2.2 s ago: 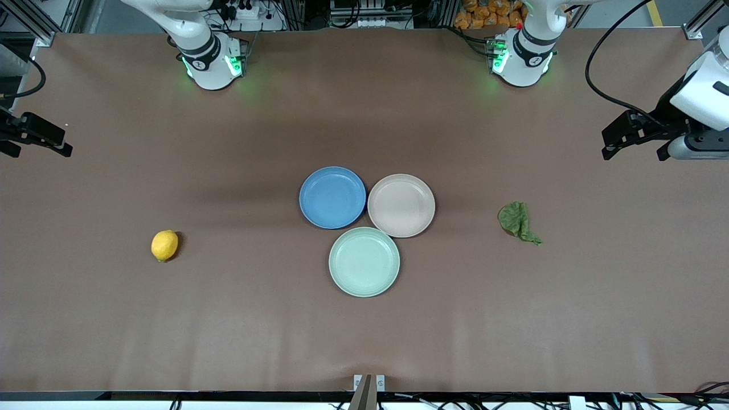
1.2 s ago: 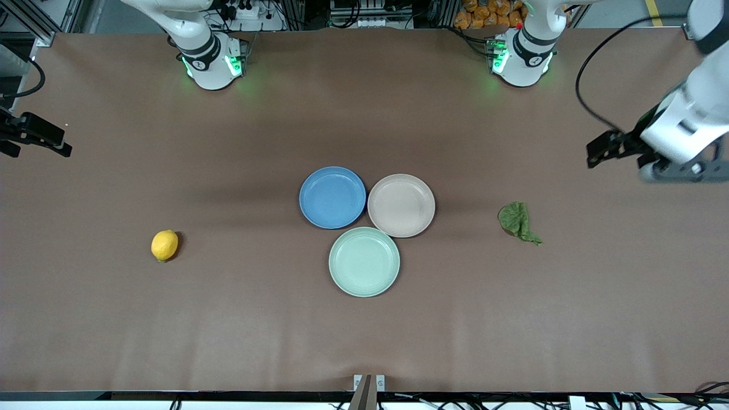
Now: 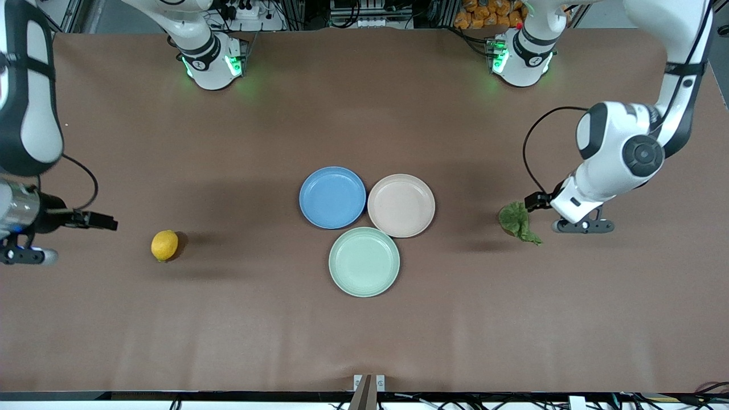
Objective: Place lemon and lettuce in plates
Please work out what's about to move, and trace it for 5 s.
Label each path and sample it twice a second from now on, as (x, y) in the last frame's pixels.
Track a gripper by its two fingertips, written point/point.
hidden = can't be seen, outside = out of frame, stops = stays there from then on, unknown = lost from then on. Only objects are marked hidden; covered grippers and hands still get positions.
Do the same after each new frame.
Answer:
yellow lemon: (165, 245) (165, 245) (165, 245) (165, 245) (165, 244) (165, 243) (174, 239) (188, 234) (232, 223) (280, 210) (320, 198)
green lettuce leaf: (518, 222) (518, 222) (518, 222) (519, 222) (521, 222) (523, 222) (522, 223) (520, 224) (495, 220) (465, 214) (431, 206)
robot's left gripper: (530, 208)/(563, 208) (520, 215)/(551, 215) (516, 218)/(545, 218) (514, 219)/(543, 219) (512, 221)/(536, 221) (519, 221)/(524, 221) (523, 225)/(524, 225) (521, 225)/(522, 225) (499, 221)/(500, 221) (465, 215)/(466, 215) (423, 207)/(424, 206)
robot's right gripper: (78, 224)/(115, 226) (106, 240)/(137, 248) (140, 238)/(167, 247) (148, 241)/(174, 250) (158, 242)/(176, 248) (158, 242)/(175, 248) (159, 235)/(176, 241) (178, 231)/(195, 238) (226, 222)/(243, 231) (274, 204)/(290, 215) (313, 190)/(328, 202)

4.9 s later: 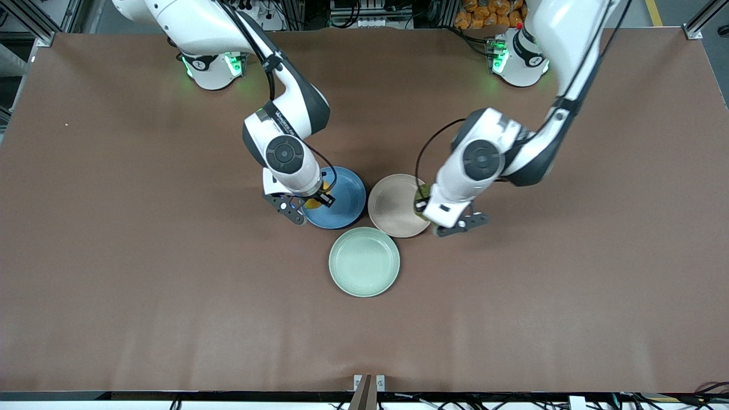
green lettuce leaf: (431, 206) hidden (408, 207) stops
robot's left gripper: (430, 208)/(431, 207) (406, 209)/(411, 207) (407, 225)/(434, 216) (450, 235)/(486, 228) (485, 240)/(524, 235) (551, 225)/(593, 220) (573, 200)/(620, 197) (595, 178)/(645, 177) (612, 168)/(662, 167) (617, 152)/(668, 152) (622, 143)/(673, 143)
robot's right gripper: (309, 189)/(325, 200) (323, 191)/(337, 203) (319, 188)/(342, 206) (288, 210)/(312, 228) (238, 227)/(265, 242) (195, 233)/(224, 244) (161, 231)/(190, 239) (164, 213)/(194, 219) (175, 194)/(205, 198) (155, 187)/(187, 190) (107, 187)/(144, 187)

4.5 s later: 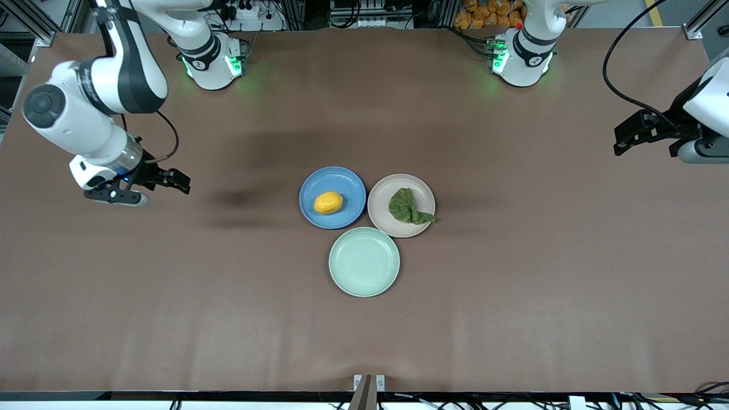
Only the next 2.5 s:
robot's left gripper: (617, 152)/(668, 152) (622, 143)/(673, 143) (630, 130)/(683, 129) (631, 130)/(684, 129) (638, 130)/(691, 129) (638, 130)/(691, 129)
robot's right gripper: (154, 187)/(187, 190) (106, 187)/(143, 187) (63, 172)/(108, 172) (39, 144)/(87, 145) (41, 138)/(88, 139) (25, 136)/(74, 138)

